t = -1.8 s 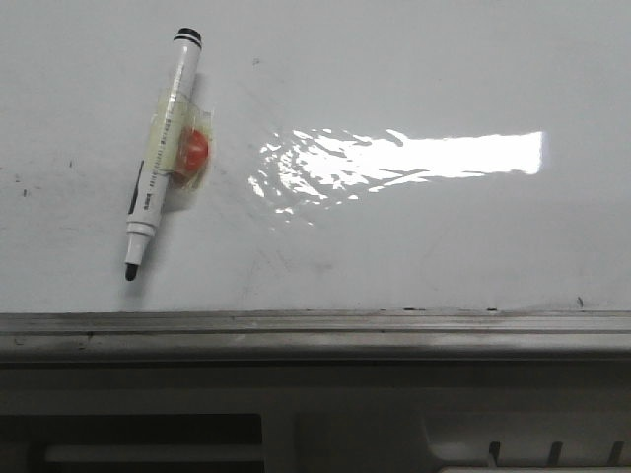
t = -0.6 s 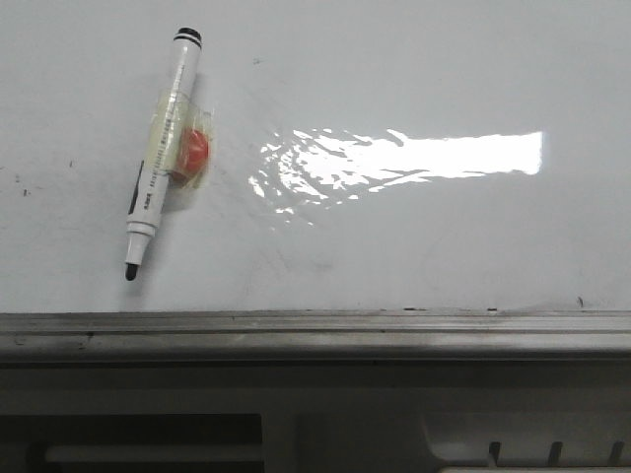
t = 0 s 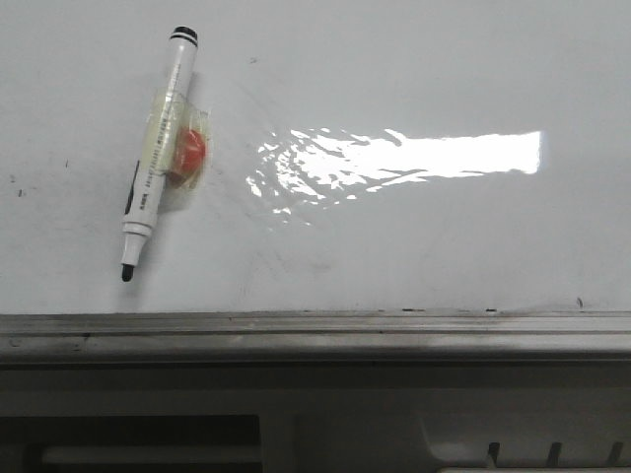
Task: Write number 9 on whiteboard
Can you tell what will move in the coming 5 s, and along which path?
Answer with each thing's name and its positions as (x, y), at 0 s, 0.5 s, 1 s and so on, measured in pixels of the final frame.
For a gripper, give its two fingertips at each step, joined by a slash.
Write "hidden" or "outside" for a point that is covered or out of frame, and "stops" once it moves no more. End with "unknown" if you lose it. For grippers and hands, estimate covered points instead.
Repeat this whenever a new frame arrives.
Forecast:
white marker with taped red magnet: (165, 153) (165, 153) (165, 153) (167, 168) (189, 157) (218, 104) (218, 106) (282, 141) (331, 59) (384, 4) (438, 10)
left gripper: outside outside (120, 116)/(70, 152) (184, 212)/(134, 227) (198, 252)/(151, 250) (217, 257)/(175, 246) (215, 252)/(174, 242) (117, 73)/(43, 78) outside outside outside
right gripper: outside outside outside outside outside (527, 22)/(582, 15) (140, 77)/(238, 83) (218, 116)/(288, 107) outside outside outside

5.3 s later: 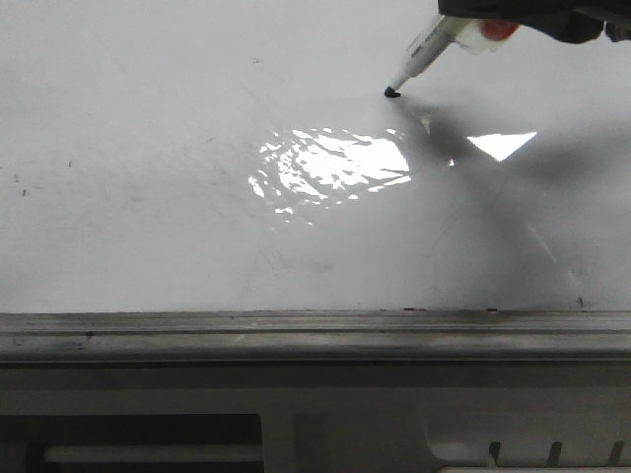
white marker with taped red magnet: (461, 22) (452, 35) (450, 33) (422, 18) (394, 3) (329, 95) (248, 107) (235, 103) (222, 131) (192, 212) (183, 130)
left gripper: outside outside outside outside outside (187, 163)/(158, 138) (255, 204)/(194, 196) (263, 253)/(202, 233) (251, 284)/(195, 262) (218, 369)/(173, 344) (218, 227)/(178, 226)
right gripper: (442, 5)/(488, 10) (433, 18)/(477, 19) outside outside outside (261, 108)/(330, 79) (185, 93)/(266, 66) (154, 89)/(245, 54) (138, 89)/(237, 54) outside outside

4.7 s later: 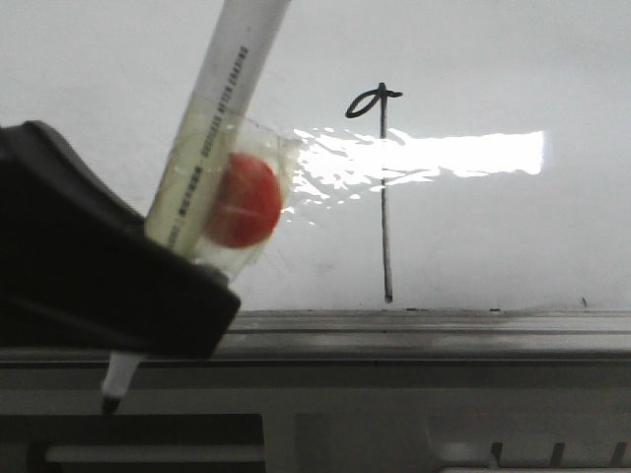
white marker with taped red magnet: (192, 192) (177, 89) (206, 87) (234, 85) (262, 84) (255, 85) (248, 87) stops
left gripper: (225, 328)/(175, 310) (214, 158)/(180, 169) (248, 149)/(205, 165) (282, 140)/(229, 160) (316, 131)/(253, 156) (191, 80)/(135, 107) (90, 38)/(40, 67) outside outside outside outside

